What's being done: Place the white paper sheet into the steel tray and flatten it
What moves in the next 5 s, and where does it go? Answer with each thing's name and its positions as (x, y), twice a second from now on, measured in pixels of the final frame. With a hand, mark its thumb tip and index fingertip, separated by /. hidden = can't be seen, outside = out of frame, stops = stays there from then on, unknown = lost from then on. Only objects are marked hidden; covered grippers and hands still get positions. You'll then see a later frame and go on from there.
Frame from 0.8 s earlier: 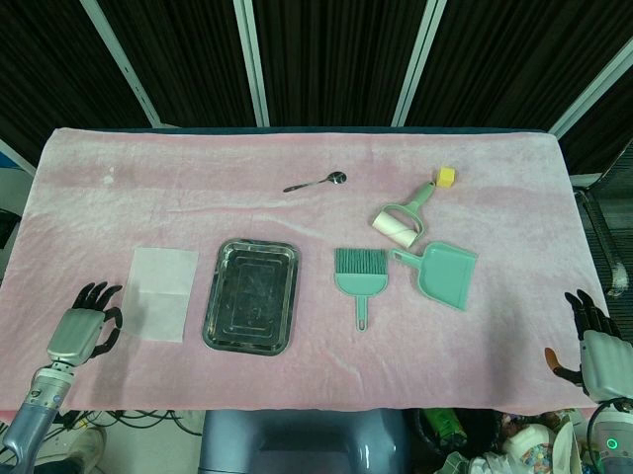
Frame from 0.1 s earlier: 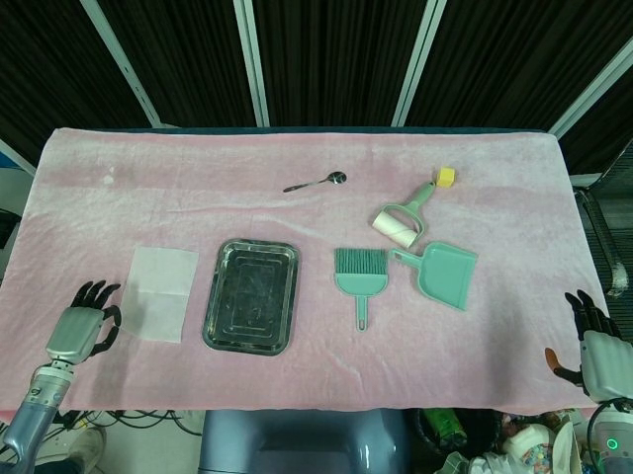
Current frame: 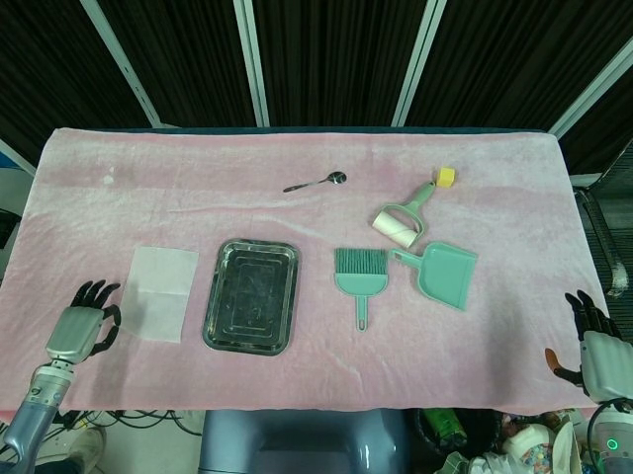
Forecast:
white paper sheet: (158, 294) (167, 276) (183, 253) (221, 222) (240, 224) (238, 260) (247, 273) (254, 277) (255, 276) (258, 281) (258, 285)
left robot hand: (117, 326)/(118, 323) (134, 276)/(136, 273) (155, 227)/(157, 224) (187, 194)/(189, 192) (198, 218)/(200, 215) (191, 268)/(193, 265) (204, 285)/(206, 282) (216, 293)/(218, 290) (216, 295)/(218, 292) (216, 298)/(218, 295) (216, 303)/(218, 299)

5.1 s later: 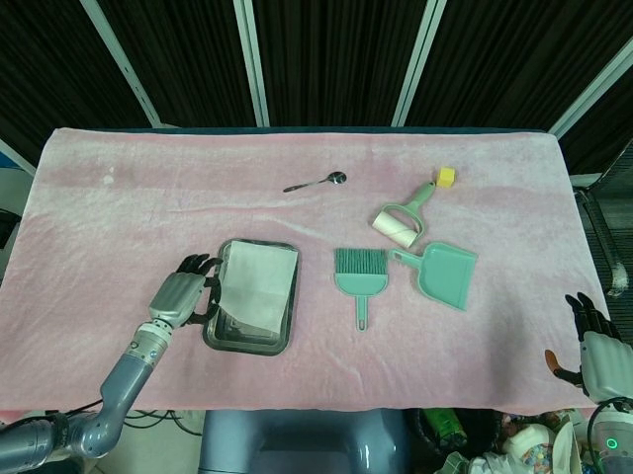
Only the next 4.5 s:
left robot hand: (217, 304)/(218, 300) (218, 311)/(220, 301) (221, 320)/(229, 293) (209, 316)/(221, 283) (231, 302)/(248, 268) (248, 294)/(265, 260) (257, 294)/(274, 261) (262, 300)/(279, 266) (263, 304)/(280, 271) (262, 304)/(280, 272)

